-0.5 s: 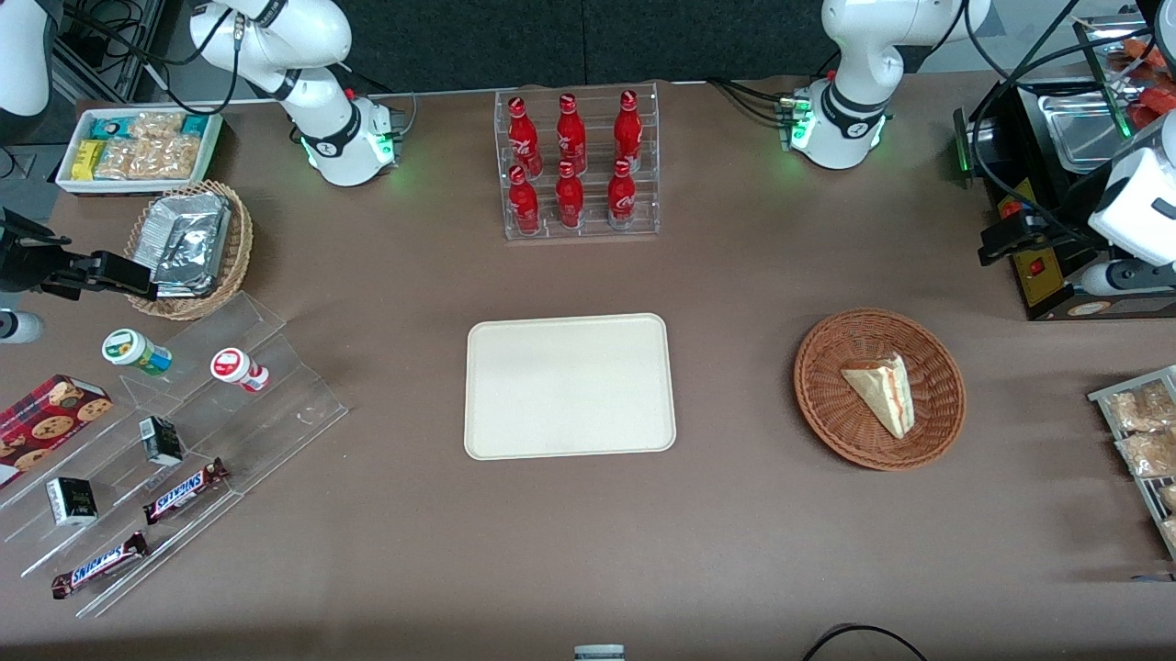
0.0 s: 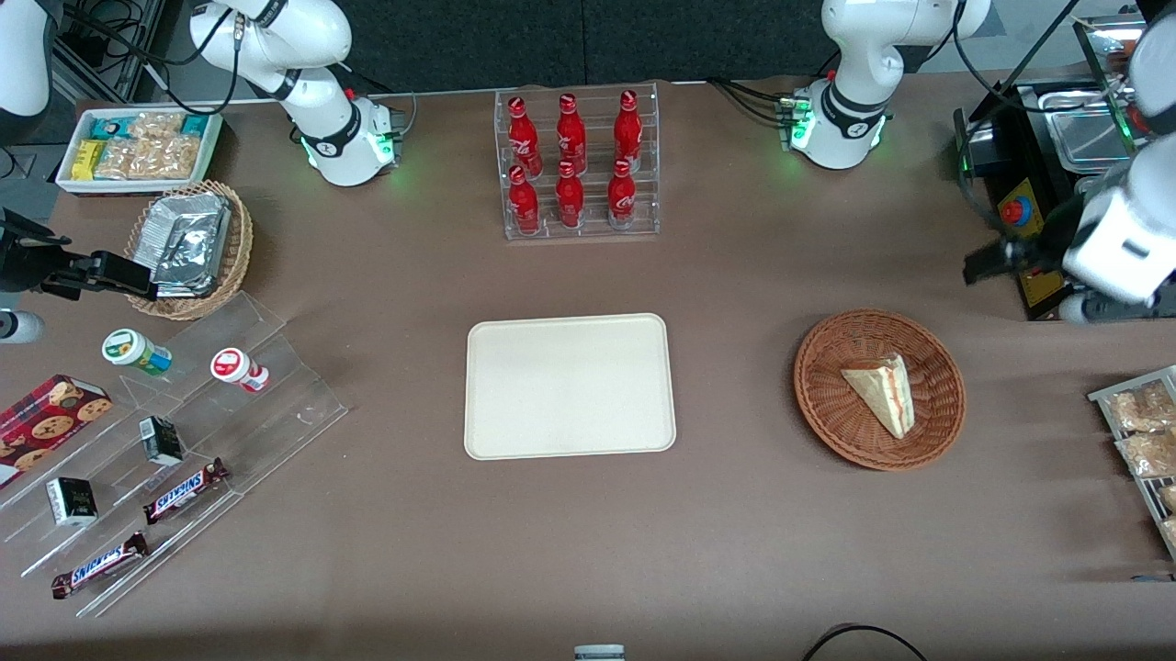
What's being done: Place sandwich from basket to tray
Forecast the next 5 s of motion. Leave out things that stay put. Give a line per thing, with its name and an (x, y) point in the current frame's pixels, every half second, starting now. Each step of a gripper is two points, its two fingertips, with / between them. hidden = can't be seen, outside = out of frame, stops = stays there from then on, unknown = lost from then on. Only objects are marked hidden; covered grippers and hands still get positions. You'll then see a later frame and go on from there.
triangular sandwich: (884, 391) (884, 391) (884, 391) (884, 391) (884, 391) (885, 387) (829, 370) (692, 379) (617, 383) (594, 382) (591, 383)
gripper: (970, 277)/(1039, 266) (927, 375)/(971, 339) (893, 385)/(929, 351) (882, 383)/(917, 351) (863, 384)/(895, 357) (886, 368)/(898, 359) (815, 334)/(824, 330) (677, 340)/(685, 337) (596, 345)/(604, 343) (588, 354)/(595, 352) (571, 360)/(605, 352)

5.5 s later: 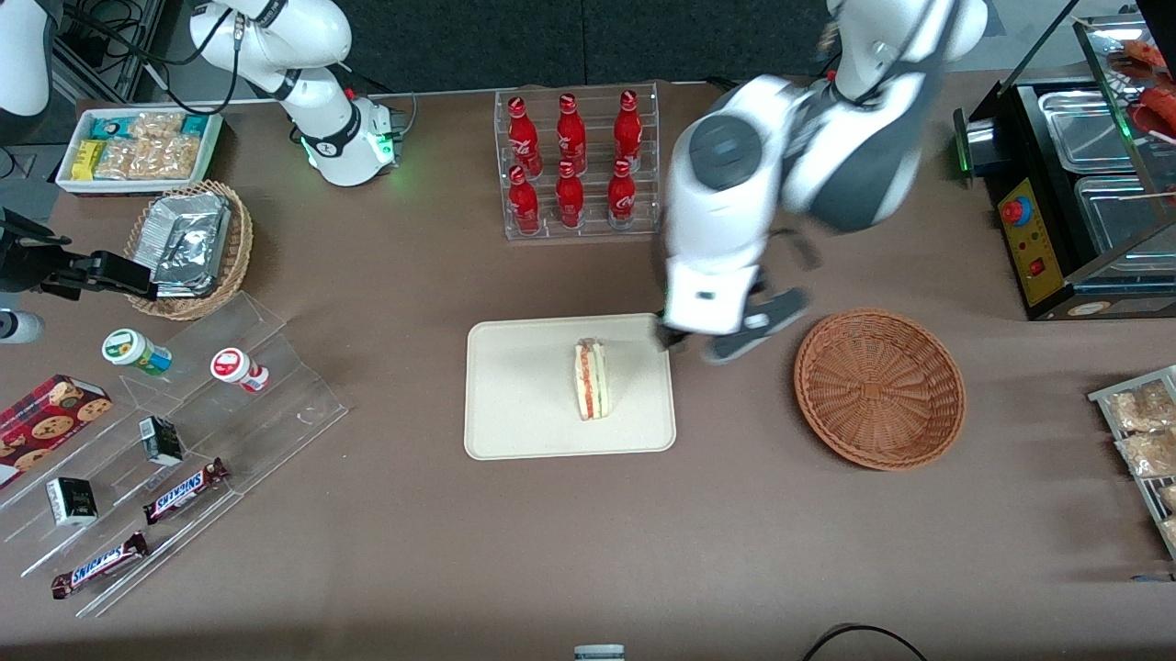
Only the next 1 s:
gripper: (683, 345)/(736, 311) (865, 277)/(931, 248) (963, 243)/(1035, 229)

